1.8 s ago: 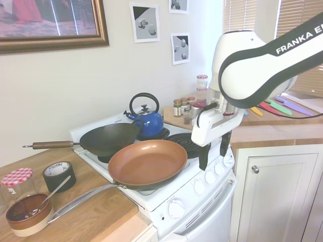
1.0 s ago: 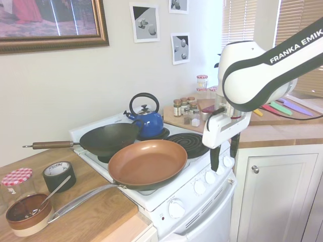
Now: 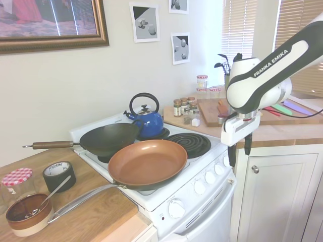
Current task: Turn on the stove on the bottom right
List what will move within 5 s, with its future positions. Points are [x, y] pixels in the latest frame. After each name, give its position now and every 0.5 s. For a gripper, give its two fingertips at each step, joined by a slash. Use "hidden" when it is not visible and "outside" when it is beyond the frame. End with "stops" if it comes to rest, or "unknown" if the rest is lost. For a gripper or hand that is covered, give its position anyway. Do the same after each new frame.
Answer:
gripper: [245, 155]/[234, 164] [241, 155]/[234, 162] [237, 157]/[233, 160] [237, 159]/[237, 159] [235, 158]/[235, 158] [233, 158]/[233, 158] [234, 157]/[234, 157] [232, 158]/[232, 158] [230, 158]/[230, 158] [228, 157]/[228, 157] [227, 155]/[227, 155]

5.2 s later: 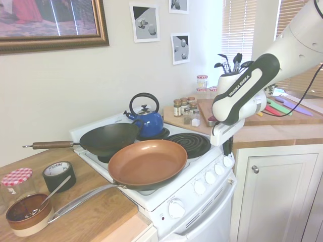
gripper: [227, 154]/[227, 154] [229, 155]/[229, 155] [228, 157]/[228, 157] [227, 158]/[227, 158] [224, 161]/[224, 161] [224, 161]/[224, 161] [223, 162]/[223, 162] [222, 163]/[222, 163] [225, 167]/[225, 167] [227, 171]/[227, 171] [229, 173]/[229, 173]

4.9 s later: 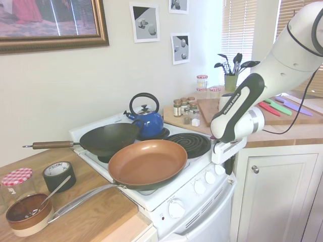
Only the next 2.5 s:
gripper: [229, 173]/[229, 173] [229, 174]/[229, 174] [231, 173]/[231, 173] [233, 171]/[233, 171] [233, 166]/[233, 166] [233, 163]/[231, 165]

